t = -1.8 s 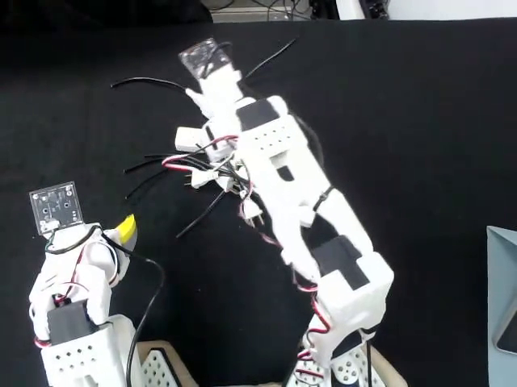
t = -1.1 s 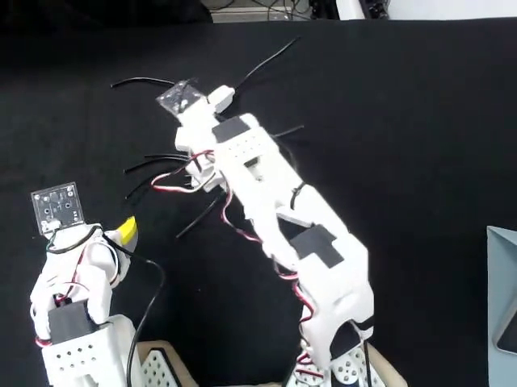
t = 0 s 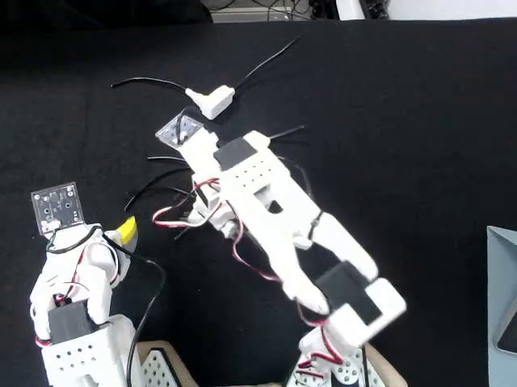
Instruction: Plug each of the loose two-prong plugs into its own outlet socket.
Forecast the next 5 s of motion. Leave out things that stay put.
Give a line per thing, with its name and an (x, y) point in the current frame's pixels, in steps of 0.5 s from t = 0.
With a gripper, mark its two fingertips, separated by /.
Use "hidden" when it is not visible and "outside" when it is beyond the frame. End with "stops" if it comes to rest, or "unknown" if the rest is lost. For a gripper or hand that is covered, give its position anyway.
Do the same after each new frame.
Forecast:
white two-prong plug: hidden hidden hidden hidden hidden hidden hidden hidden hidden (239, 192) (220, 199)
left gripper: (82, 225)/(133, 217) (82, 225)/(133, 217) (82, 225)/(133, 217) (82, 225)/(133, 217) (82, 225)/(133, 217) (82, 225)/(133, 217) (82, 225)/(133, 217) (82, 225)/(133, 217) (82, 225)/(133, 217) (87, 223)/(139, 216) (106, 207)/(158, 201)
right gripper: (224, 222)/(237, 214) (233, 231)/(248, 221) (242, 239)/(259, 228) (249, 244)/(267, 232) (255, 248)/(275, 235) (258, 249)/(276, 237) (260, 250)/(276, 239) (261, 249)/(273, 240) (259, 247)/(271, 239) (247, 219)/(258, 211) (219, 208)/(230, 200)

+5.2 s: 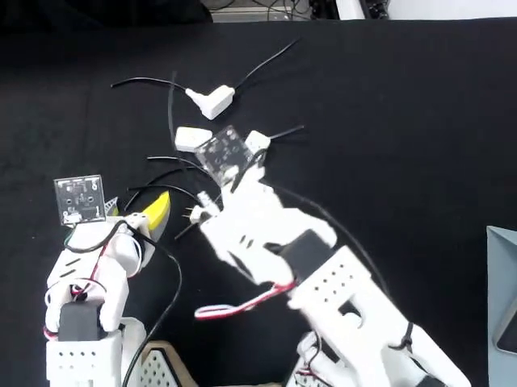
white two-prong plug: (202, 215) (202, 215) (202, 215) (202, 215) (202, 215) (202, 215) (202, 215) hidden hidden hidden (195, 223)
white outlet socket: hidden (252, 193) (252, 193) (252, 193) (252, 193) (252, 193) (253, 192) (255, 189) (258, 185) (260, 170) (233, 185)
left gripper: (116, 198)/(168, 192) (142, 196)/(192, 201) (152, 195)/(201, 206) (152, 196)/(201, 207) (160, 194)/(208, 210) (196, 175)/(233, 196) (235, 159)/(263, 177) (244, 164)/(259, 184) (252, 169)/(256, 190) (256, 161)/(252, 185) (229, 177)/(223, 205)
right gripper: (204, 212)/(217, 204) (204, 220)/(217, 213) (220, 215)/(232, 209) (246, 201)/(258, 197) (280, 187)/(293, 185) (315, 165)/(328, 165) (315, 165)/(328, 165) (317, 165)/(330, 165) stops

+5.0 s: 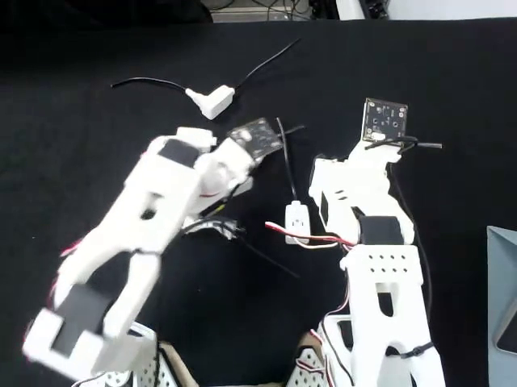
white two-prong plug: hidden hidden hidden hidden hidden hidden hidden hidden (221, 198) (184, 204) hidden
white outlet socket: (233, 185) hidden hidden hidden hidden (158, 229) hidden hidden (156, 235) stops
left gripper: (229, 177)/(223, 205) (159, 219)/(165, 232) (149, 235)/(162, 255) (154, 225)/(170, 244) (162, 218)/(186, 239) (154, 212)/(179, 227) (148, 223)/(169, 245) (117, 224)/(146, 242) (88, 223)/(122, 231) (78, 223)/(111, 225) (78, 225)/(111, 226)
right gripper: (321, 164)/(334, 165) (308, 166)/(321, 166) (299, 168)/(312, 168) (293, 172)/(306, 170) (293, 172)/(306, 170) (293, 172)/(306, 170) (293, 172)/(306, 171) (261, 188)/(274, 184) (214, 204)/(226, 197) (174, 214)/(185, 205) (163, 222)/(174, 213)

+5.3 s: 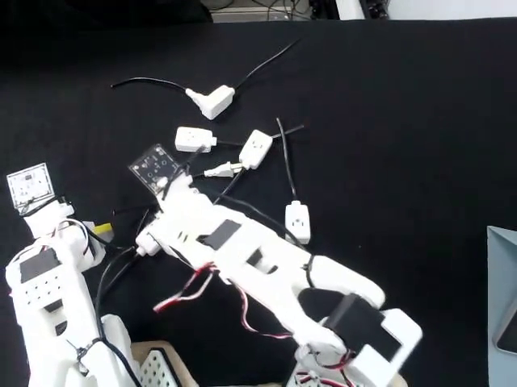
white two-prong plug: hidden hidden hidden hidden hidden hidden (274, 86) hidden (253, 81) stops
white outlet socket: (156, 235) (156, 235) (156, 235) (156, 235) (163, 221) (199, 155) (255, 94) (260, 110) (253, 97) stops
right gripper: (157, 227)/(167, 217) (155, 229)/(165, 219) (156, 228)/(167, 219) (157, 229)/(167, 219) (165, 216)/(175, 206) (204, 149)/(216, 141) (266, 92)/(279, 90) (270, 98)/(287, 94) (221, 160)/(245, 148) (216, 179)/(234, 166) (213, 176)/(226, 165)

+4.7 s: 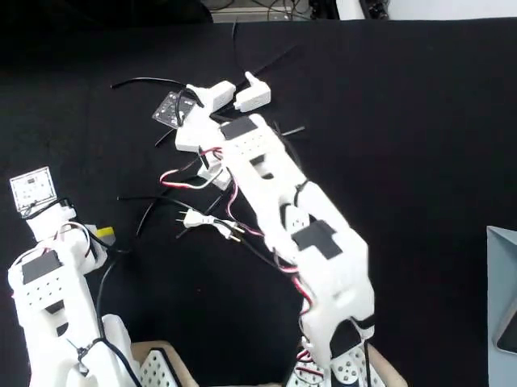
white two-prong plug: (195, 219) (195, 219) (194, 217) (184, 233) (174, 249) stops
white two-prong plug: (226, 229) (226, 229) (223, 231) (217, 245) (211, 258) stops
white outlet socket: hidden hidden hidden hidden (208, 191) (210, 195) (212, 199) (215, 204) (217, 205) (219, 206) (221, 207)
right gripper: (212, 178)/(230, 165) (214, 175)/(223, 165) (202, 156)/(211, 148) (189, 136)/(200, 128) (177, 115)/(189, 109) (183, 132)/(195, 125) (193, 157)/(205, 150) (203, 182)/(215, 175) (210, 195)/(222, 188) (217, 208)/(229, 200) (223, 218)/(234, 210)

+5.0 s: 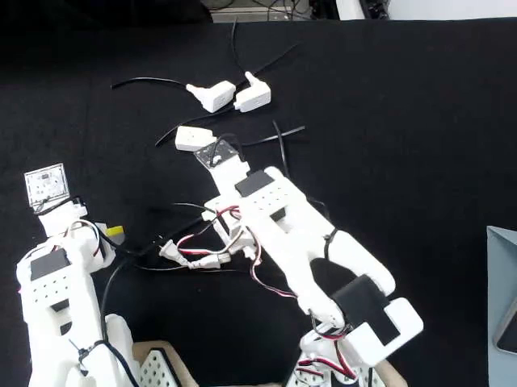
white two-prong plug: hidden hidden hidden hidden (203, 206) (208, 209) (221, 204) (233, 194) (239, 188) (242, 185) (241, 193)
left gripper: (89, 226)/(123, 228) (83, 228)/(117, 230) (83, 228)/(117, 230) (89, 219)/(125, 221) (116, 173)/(163, 178) (148, 182)/(200, 184) (103, 195)/(154, 187) (84, 208)/(133, 198) (82, 213)/(131, 205) stops
right gripper: (223, 218)/(234, 210) (223, 220)/(234, 212) (221, 211)/(233, 203) (214, 210)/(225, 202) (202, 213)/(214, 205) (203, 215)/(215, 207) (214, 212)/(226, 204) (226, 202)/(239, 195) (233, 195)/(246, 189) (235, 193)/(248, 186) (233, 199)/(246, 193)

